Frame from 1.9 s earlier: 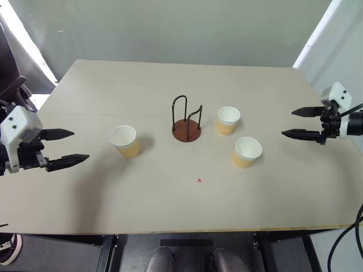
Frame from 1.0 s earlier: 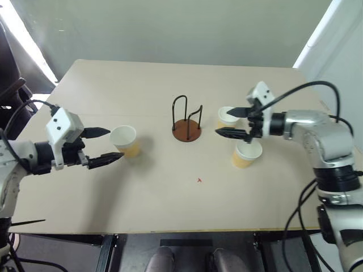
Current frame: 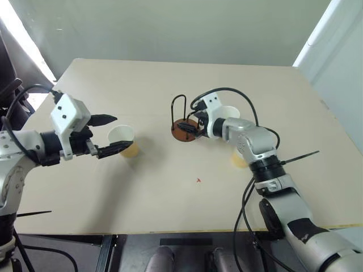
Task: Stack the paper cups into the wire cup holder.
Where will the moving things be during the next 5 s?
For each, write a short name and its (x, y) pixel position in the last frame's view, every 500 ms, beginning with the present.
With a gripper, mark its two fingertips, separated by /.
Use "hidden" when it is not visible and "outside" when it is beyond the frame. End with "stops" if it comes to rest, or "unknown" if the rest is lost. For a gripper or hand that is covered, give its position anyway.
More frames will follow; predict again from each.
wire cup holder with wooden base: (187, 121) (187, 121) (199, 147) (201, 176) stops
yellow paper cup: (247, 152) (247, 152) (247, 152) (247, 152) (247, 152) (247, 152) (247, 152) (239, 152) (225, 150) (212, 148) (203, 168)
left gripper: (117, 118)/(134, 142) (119, 123)/(134, 146) (138, 143)/(143, 172) (157, 167)/(155, 199) (157, 164)/(155, 195) (162, 157)/(162, 187) (159, 153)/(161, 184) (152, 150)/(156, 181) (145, 148)/(150, 179) (138, 146)/(145, 177) (130, 123)/(143, 151)
right gripper: (189, 113)/(177, 125) (187, 117)/(181, 121) (201, 147)/(200, 150) (208, 178)/(209, 186) (219, 172)/(227, 198) (245, 148)/(253, 177) (247, 153)/(249, 172) (241, 154)/(239, 167) (231, 151)/(227, 164) (222, 148)/(215, 162) (226, 104)/(224, 125)

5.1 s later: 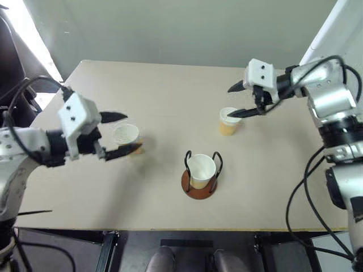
yellow paper cup: (229, 121) (229, 121) (232, 119) (223, 129) (213, 138) (206, 148) (199, 163) (198, 168) (199, 168) (201, 168) (203, 168)
yellow paper cup: (125, 142) (125, 142) (125, 142) (125, 142) (125, 142) (125, 142) (125, 142) (126, 141) (127, 139) (129, 138) (182, 120)
left gripper: (128, 117)/(142, 144) (149, 129)/(162, 154) (153, 129)/(166, 155) (149, 134)/(160, 162) (146, 139)/(153, 169) (143, 143)/(149, 175) (141, 141)/(147, 173) (135, 139)/(141, 164) (134, 138)/(140, 154) (132, 138)/(138, 144) (178, 119)/(187, 132)
right gripper: (227, 92)/(227, 115) (225, 110)/(225, 129) (230, 121)/(228, 127) (225, 130)/(222, 138) (219, 139)/(215, 149) (214, 147)/(210, 159) (205, 152)/(214, 170) (218, 140)/(227, 168) (245, 127)/(249, 158) (271, 114)/(271, 148) (277, 130)/(281, 169)

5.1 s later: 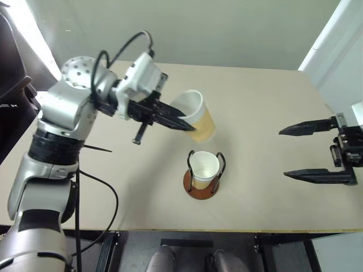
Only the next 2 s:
yellow paper cup: (193, 116) (201, 147) (206, 153) (206, 164) (201, 165)
left gripper: (187, 116)/(196, 130) (198, 151)/(201, 162) (206, 154)/(204, 166) (202, 147)/(188, 170) (141, 136)/(140, 159)
right gripper: (278, 134)/(283, 173) (276, 135)/(281, 177) (273, 135)/(276, 176) (272, 132)/(276, 171) (271, 127)/(273, 155)

